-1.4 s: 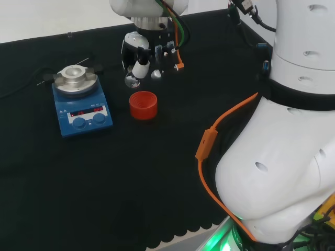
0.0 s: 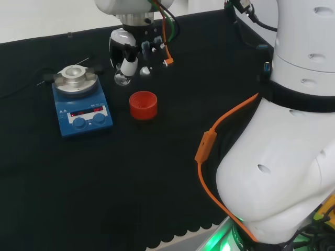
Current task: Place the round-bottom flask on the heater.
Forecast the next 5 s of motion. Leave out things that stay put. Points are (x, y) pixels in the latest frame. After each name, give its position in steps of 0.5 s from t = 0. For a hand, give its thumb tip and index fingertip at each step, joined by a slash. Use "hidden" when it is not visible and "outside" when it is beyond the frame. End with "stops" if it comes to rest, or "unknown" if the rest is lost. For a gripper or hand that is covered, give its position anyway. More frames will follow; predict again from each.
round-bottom glass flask: (121, 76) (115, 73) (109, 70) (103, 63) (96, 61) (89, 58) (83, 57) (79, 59) (74, 58) (68, 51) (68, 46)
five-fingered robot hand: (124, 75)/(117, 67) (117, 72)/(110, 65) (112, 68)/(105, 62) (105, 61)/(98, 55) (98, 58)/(91, 53) (92, 56)/(84, 51) (85, 54)/(77, 49) (81, 56)/(73, 51) (76, 54)/(68, 50) (70, 47)/(62, 42) (69, 40)/(62, 37)

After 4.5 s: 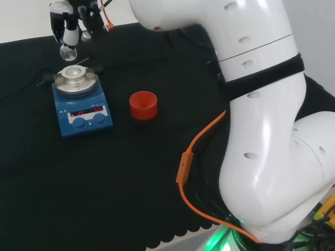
round-bottom glass flask: (68, 51) (68, 46) (74, 63) (73, 65) (69, 65) (70, 68) (70, 69) stops
five-fingered robot hand: (70, 47)/(62, 42) (69, 40)/(62, 37) (75, 57)/(67, 55) (74, 59)/(65, 57) (70, 60)/(61, 58) (68, 63)/(59, 60) (68, 65)/(58, 61) (72, 65)/(60, 59) (76, 64)/(62, 56) (81, 65)/(67, 53) (88, 66)/(76, 50)

